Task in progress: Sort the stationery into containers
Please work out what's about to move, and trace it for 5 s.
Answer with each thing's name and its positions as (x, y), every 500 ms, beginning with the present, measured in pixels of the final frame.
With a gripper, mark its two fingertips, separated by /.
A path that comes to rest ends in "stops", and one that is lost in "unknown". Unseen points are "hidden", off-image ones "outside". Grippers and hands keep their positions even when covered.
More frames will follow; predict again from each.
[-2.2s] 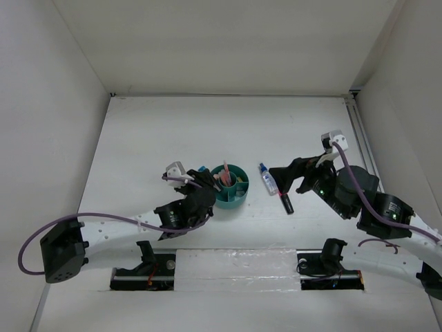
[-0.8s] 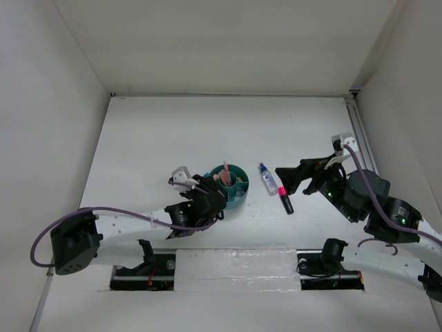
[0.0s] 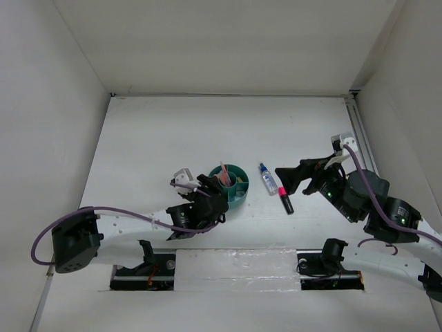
pink-capped black highlighter: (285, 200) (286, 200) (286, 200) (285, 199) (285, 199) (285, 199) (285, 199) (285, 199) (286, 198) (287, 185) (257, 180)
robot's left gripper: (203, 182)/(213, 176) (194, 180)/(215, 166) (178, 190)/(199, 176) (173, 193)/(195, 182) (175, 193)/(199, 185) (175, 193)/(199, 184) (175, 192)/(199, 184) (173, 191)/(197, 183) (173, 191)/(197, 183) (181, 189)/(206, 185) (178, 188)/(204, 181)
robot's right gripper: (276, 167)/(300, 160) (264, 191)/(287, 189) (272, 197)/(291, 201) (273, 198)/(293, 203) (278, 187)/(294, 191) (281, 185)/(296, 189) (281, 189)/(294, 193) (281, 191)/(293, 194) (284, 192)/(291, 193) (286, 176)/(292, 177) (261, 166)/(268, 165)

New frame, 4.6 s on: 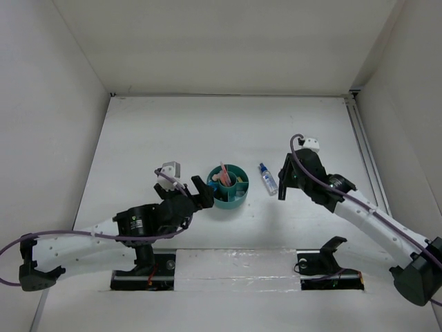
pink-capped black highlighter: (283, 185) (246, 177) (220, 174) (214, 180) (215, 185) (217, 189) (217, 193) stops
robot's left gripper: (186, 190)/(212, 186) (174, 190)/(200, 182) (160, 187)/(186, 178) (155, 186)/(180, 177) (157, 186)/(182, 177) (157, 186)/(182, 177) (156, 186)/(181, 177) (156, 185)/(181, 177) (157, 185)/(181, 177) (155, 185)/(179, 177) (154, 185)/(178, 177)
robot's right gripper: (280, 174)/(287, 175) (241, 165)/(247, 162) (209, 169)/(215, 164) (203, 174)/(208, 169) (204, 180)/(208, 175) (206, 187)/(211, 179) (204, 191)/(218, 168) (252, 149)/(276, 143) (256, 158)/(271, 154) (256, 167)/(271, 164) (260, 172)/(267, 169)

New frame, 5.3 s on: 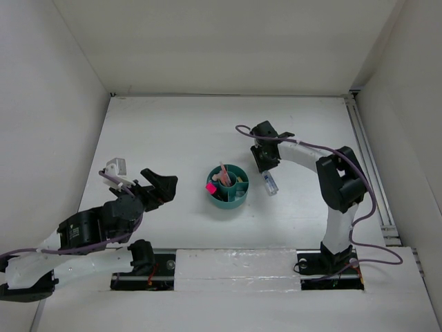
clear bottle with blue cap: (268, 179) (271, 167) (270, 157) (259, 169) (251, 173) (248, 180) (246, 180) (242, 183) (240, 188) stops
robot's left gripper: (153, 185)/(176, 177) (154, 186)/(178, 178) (156, 186)/(181, 178) (156, 186)/(181, 178) (156, 186)/(181, 178) (158, 185)/(183, 178) (160, 185)/(185, 178) (160, 185)/(186, 178) (160, 185)/(186, 178) (160, 185)/(186, 178) (148, 184)/(173, 175)
robot's right gripper: (261, 171)/(266, 170) (264, 160)/(269, 158) (267, 148)/(272, 147) (258, 155)/(263, 152) (248, 159)/(252, 156) (245, 170)/(249, 167) (242, 170)/(247, 167) (237, 173)/(241, 170) (229, 180)/(244, 170) (241, 162)/(261, 150) (297, 156)/(321, 156)

